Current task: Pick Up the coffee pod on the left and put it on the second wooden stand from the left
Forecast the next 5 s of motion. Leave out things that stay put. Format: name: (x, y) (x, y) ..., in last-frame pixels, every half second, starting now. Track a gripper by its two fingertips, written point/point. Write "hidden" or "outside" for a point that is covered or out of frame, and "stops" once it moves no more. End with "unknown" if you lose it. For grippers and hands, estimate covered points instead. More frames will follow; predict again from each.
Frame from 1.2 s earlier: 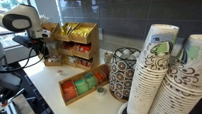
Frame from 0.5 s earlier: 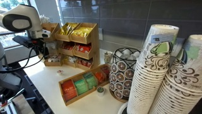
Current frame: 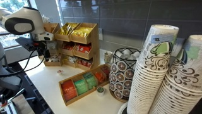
gripper: (48, 61)/(41, 56) (52, 65)/(47, 58) (60, 69)/(56, 61) (60, 74)/(58, 66) (61, 74)/(60, 70) (61, 71)/(61, 70) (61, 69)/(61, 69) (58, 64)/(58, 64) (55, 59)/(54, 58) stops

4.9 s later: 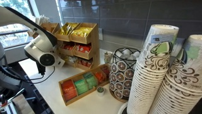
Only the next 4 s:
gripper: (54, 59)/(54, 58) (55, 60)/(55, 59) (57, 60)/(57, 59) (58, 62)/(57, 59) (58, 65)/(56, 57) (57, 66)/(55, 57) (57, 69)/(55, 60) (61, 67)/(56, 59) (58, 60)/(51, 53)

